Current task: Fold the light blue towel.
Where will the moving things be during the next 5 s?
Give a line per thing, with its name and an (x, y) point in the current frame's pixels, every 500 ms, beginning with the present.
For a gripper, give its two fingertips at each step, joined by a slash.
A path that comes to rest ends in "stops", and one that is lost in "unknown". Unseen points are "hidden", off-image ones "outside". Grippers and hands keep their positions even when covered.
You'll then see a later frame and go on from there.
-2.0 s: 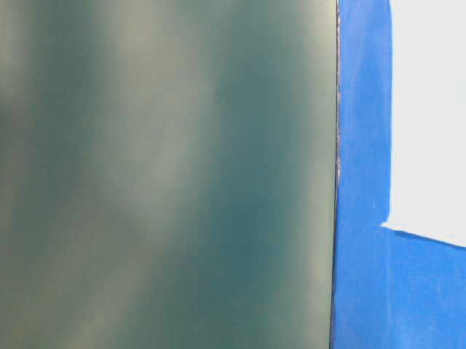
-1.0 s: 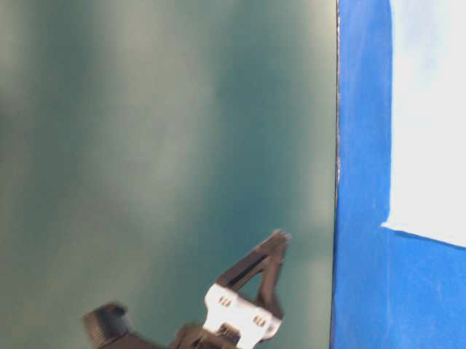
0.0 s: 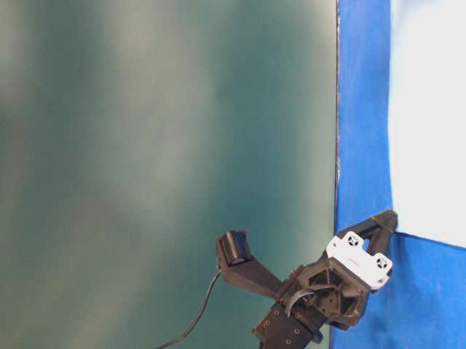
light blue towel: (430, 116) (427, 118) (403, 116) (426, 119) (450, 122) (454, 122) (457, 121) (459, 119) (459, 116) (459, 114) (459, 111)
left gripper: (390, 211)/(396, 215) (390, 221)/(395, 226) (335, 212)/(341, 218) (399, 226)/(402, 232) (464, 239)/(464, 246) (465, 242)/(465, 259) (465, 244)/(465, 271) (463, 239)/(465, 266) (458, 229)/(465, 247) (453, 219)/(465, 229) (459, 214)/(465, 220)

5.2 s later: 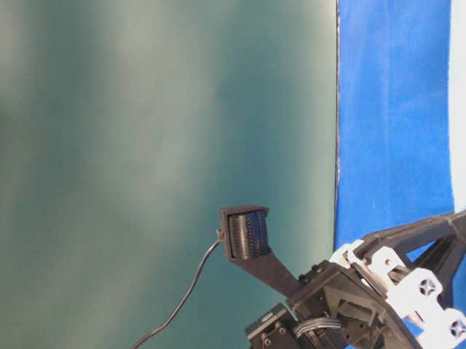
light blue towel: (458, 111) (447, 125) (381, 133) (343, 139) (316, 98) (306, 66) (301, 37) (296, 9) (349, 41) (418, 89) (419, 96)
left gripper: (465, 213)/(465, 219) (453, 235)/(458, 241) (335, 246)/(342, 252) (265, 251)/(272, 257) (226, 156)/(237, 164) outside outside outside outside (452, 92)/(464, 98) (435, 93)/(445, 99)
right gripper: outside outside outside outside (210, 10)/(216, 7) outside outside outside outside (318, 142)/(323, 137) (312, 140)/(317, 135)

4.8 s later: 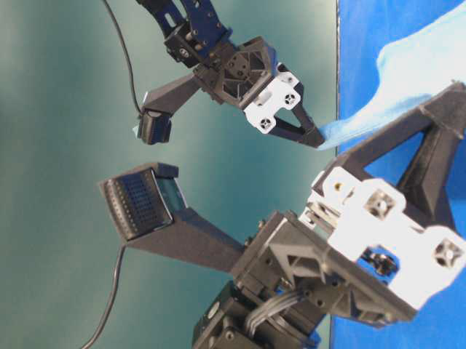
light blue towel: (418, 90) (421, 104) (422, 112) (422, 112) (422, 112) (422, 112) (423, 112) (421, 112) (410, 111) (399, 110) (404, 107)
left gripper: (457, 84)/(465, 89) (404, 106)/(415, 114) (284, 146)/(300, 157) (184, 251)/(194, 254) (220, 274)/(229, 280) (281, 231)/(289, 236) (342, 188)/(349, 193) (383, 155)/(389, 159) (355, 156)/(361, 160) (327, 157)/(333, 161) (343, 160)/(349, 164)
right gripper: (319, 146)/(324, 141) (303, 130)/(308, 126) (266, 99)/(270, 95) outside outside outside outside (382, 70)/(386, 65) (358, 68)/(362, 63) (335, 66)/(339, 61) (345, 53)/(350, 48)

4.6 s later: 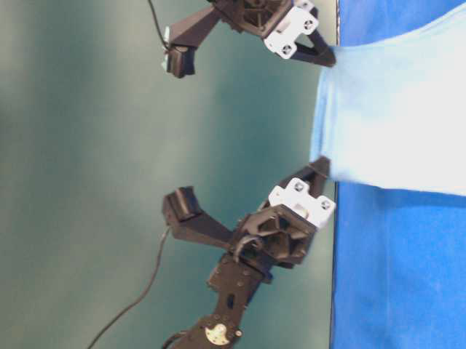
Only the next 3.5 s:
light blue towel: (397, 110) (405, 107) (413, 104) (421, 100) (427, 102) (433, 104) stops
left gripper: (323, 157)/(328, 161) (347, 161)/(354, 165) (372, 165)/(379, 169) (397, 169)/(405, 174) (392, 172)/(410, 176) (386, 174)/(416, 179) (341, 206)/(373, 217) (275, 256)/(300, 276)
right gripper: (331, 65)/(335, 61) (348, 50)/(353, 46) (365, 35)/(370, 30) (383, 20)/(388, 15) (369, 25)/(375, 20) (354, 31)/(362, 25) (345, 34)/(355, 28) outside

